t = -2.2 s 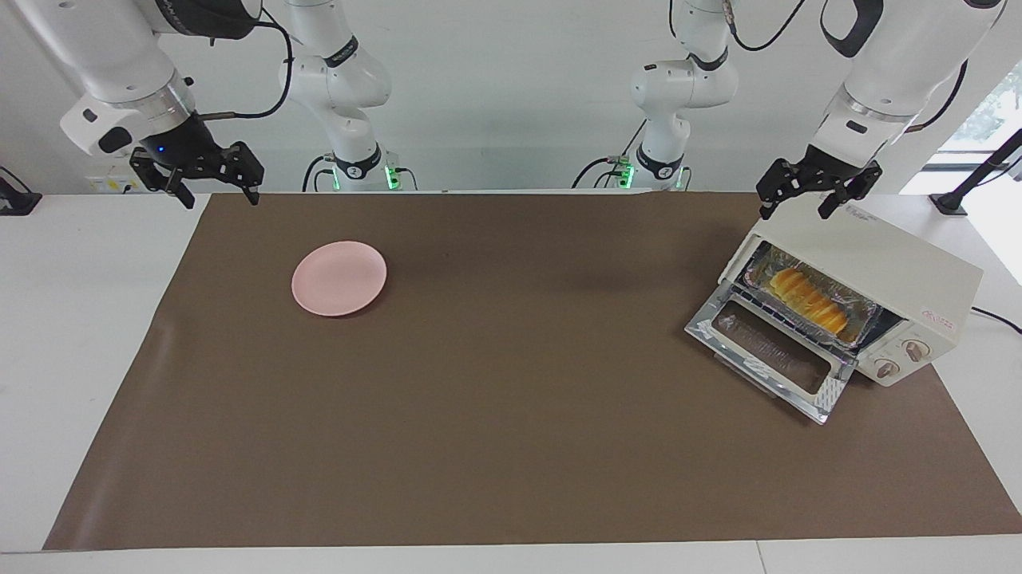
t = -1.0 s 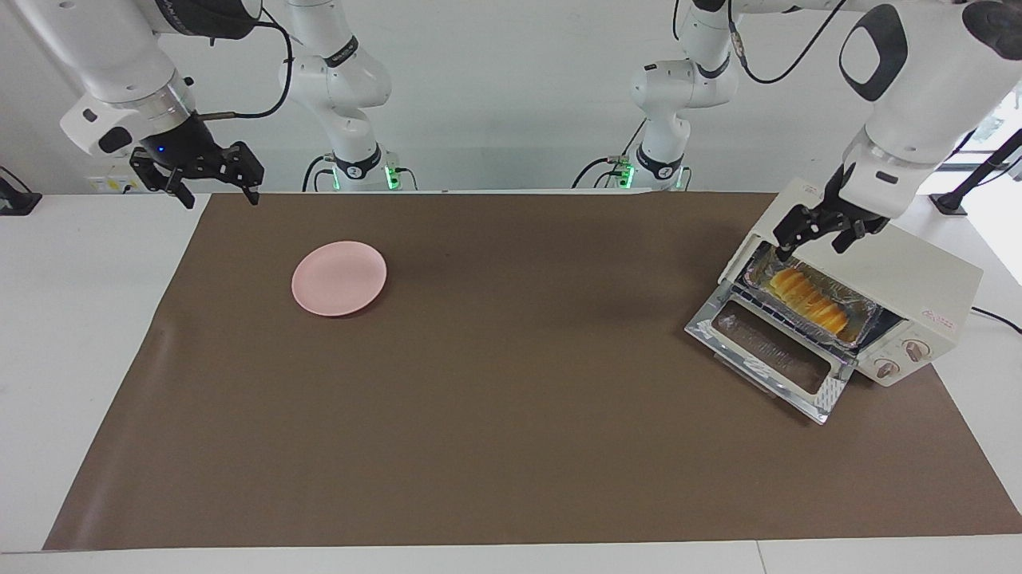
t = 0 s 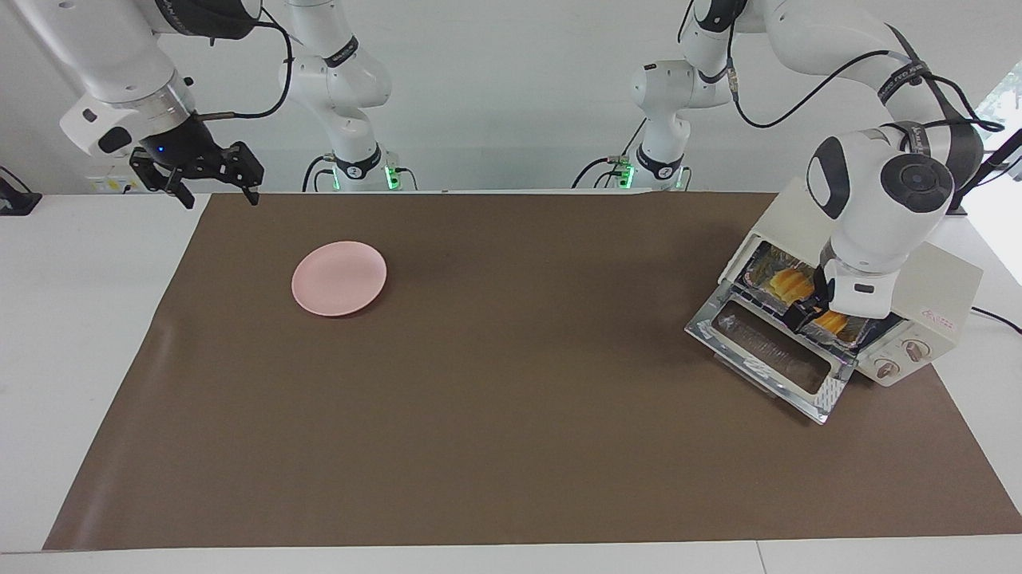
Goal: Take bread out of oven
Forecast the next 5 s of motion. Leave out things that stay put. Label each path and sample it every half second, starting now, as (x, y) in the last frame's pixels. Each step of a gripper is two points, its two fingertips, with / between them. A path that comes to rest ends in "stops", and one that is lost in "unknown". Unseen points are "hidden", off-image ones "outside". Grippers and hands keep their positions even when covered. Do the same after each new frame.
foil tray: (808, 300) (808, 300) (808, 300) (806, 303) (763, 319) (668, 330) (577, 319) (548, 327) stops
yellow ridged bread: (808, 301) (808, 301) (808, 301) (806, 306) (758, 324) (656, 335) (569, 325) (543, 333) stops
robot's left gripper: (799, 328)/(838, 303) (786, 338)/(816, 308) (776, 344)/(802, 314) (785, 333)/(789, 329) (755, 345)/(756, 345) (584, 331)/(585, 331) (516, 331)/(517, 331) (509, 331)/(518, 332) (534, 330)/(584, 325) (708, 270)/(761, 260) (762, 231)/(813, 221)
robot's right gripper: (191, 203)/(251, 200) (192, 203)/(253, 200) (193, 203)/(253, 200) (193, 203)/(253, 200) (193, 203)/(253, 200) (193, 203)/(253, 200) (195, 204)/(255, 201) (200, 208)/(259, 205) (232, 218)/(290, 216) (337, 255)/(392, 254) (430, 293)/(479, 296)

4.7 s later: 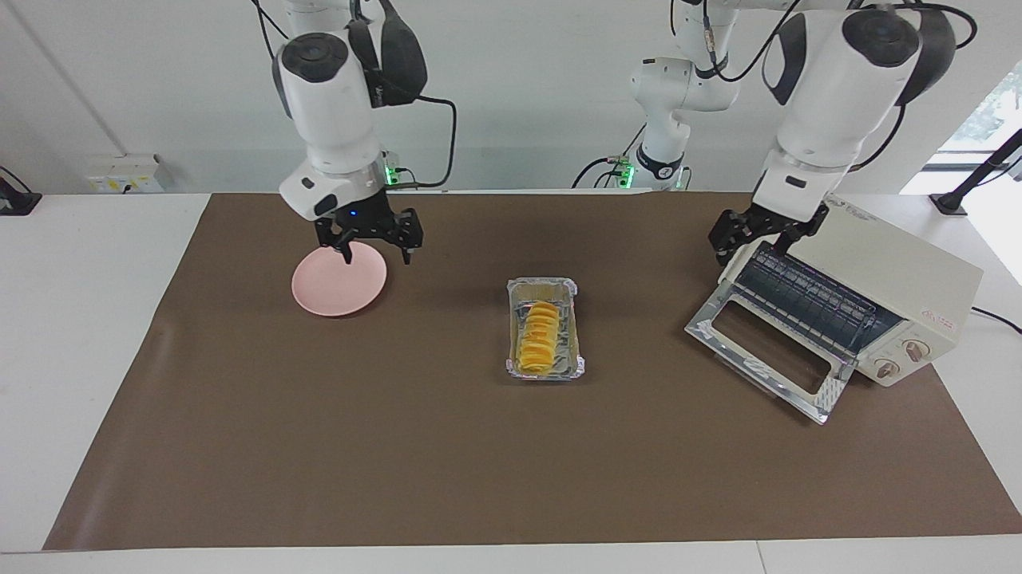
foil tray: (545, 330) (545, 330) (545, 330) (544, 330) (543, 331) (540, 334) (507, 340) (409, 364) (349, 388) (340, 399) (341, 403)
yellow ridged bread: (540, 336) (540, 336) (540, 336) (538, 336) (537, 336) (535, 340) (502, 347) (408, 370) (350, 395) (340, 405) (342, 410)
robot's left gripper: (744, 249)/(797, 239) (762, 225)/(813, 216) (777, 214)/(830, 209) (764, 199)/(817, 195) stops
robot's right gripper: (379, 270)/(431, 271) (461, 301)/(507, 306) (489, 335)/(532, 340) (490, 342)/(528, 346) (511, 347)/(514, 347) (510, 348)/(511, 348) (478, 346)/(479, 346) (353, 383)/(354, 383) (309, 410)/(310, 410) (305, 417)/(306, 417) (304, 423)/(313, 422)

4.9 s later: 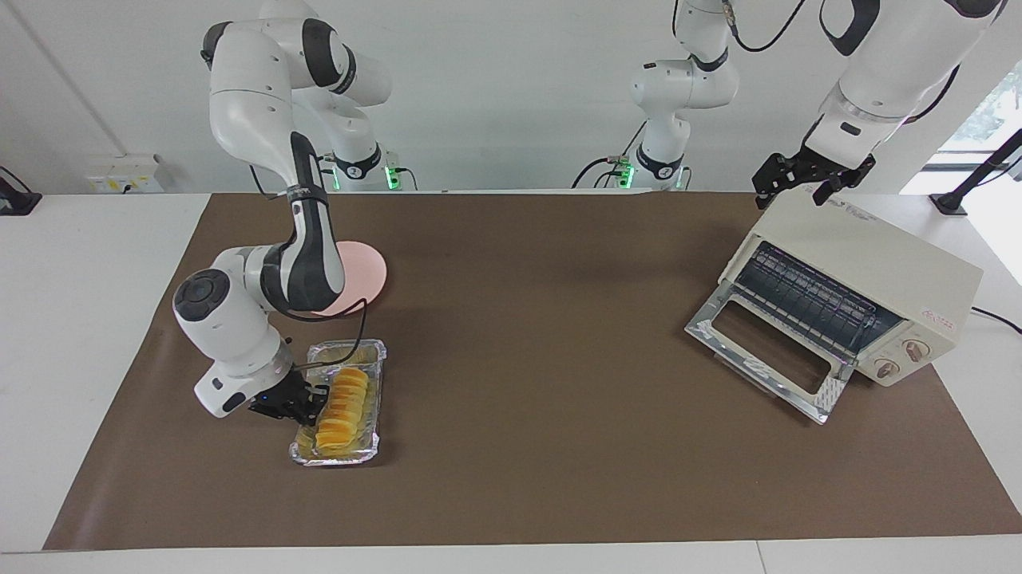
yellow ridged bread: (342, 410) (347, 410) (347, 410) (347, 410) (348, 410) (347, 408) (342, 396) (328, 355) (320, 306) (332, 286) (344, 285)
robot's right gripper: (306, 423)/(311, 422) (291, 416)/(332, 411) (306, 404)/(355, 397) (324, 409)/(373, 400) (335, 411)/(365, 406) (346, 410)/(353, 409) (338, 401)/(344, 400) (325, 349)/(330, 348) (316, 289)/(321, 288) (333, 283)/(338, 282) (344, 285)/(349, 284)

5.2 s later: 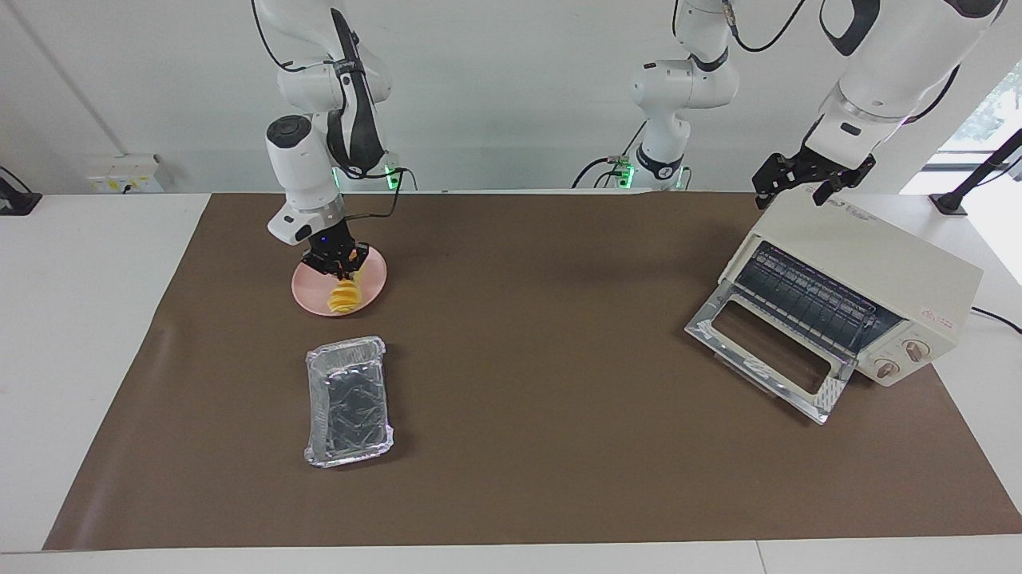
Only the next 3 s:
robot's right gripper: (345, 285)/(350, 284) (331, 284)/(363, 280) (318, 270)/(363, 264) (269, 230)/(324, 223) (217, 190)/(276, 183) (214, 202)/(273, 196) (205, 198)/(264, 193)

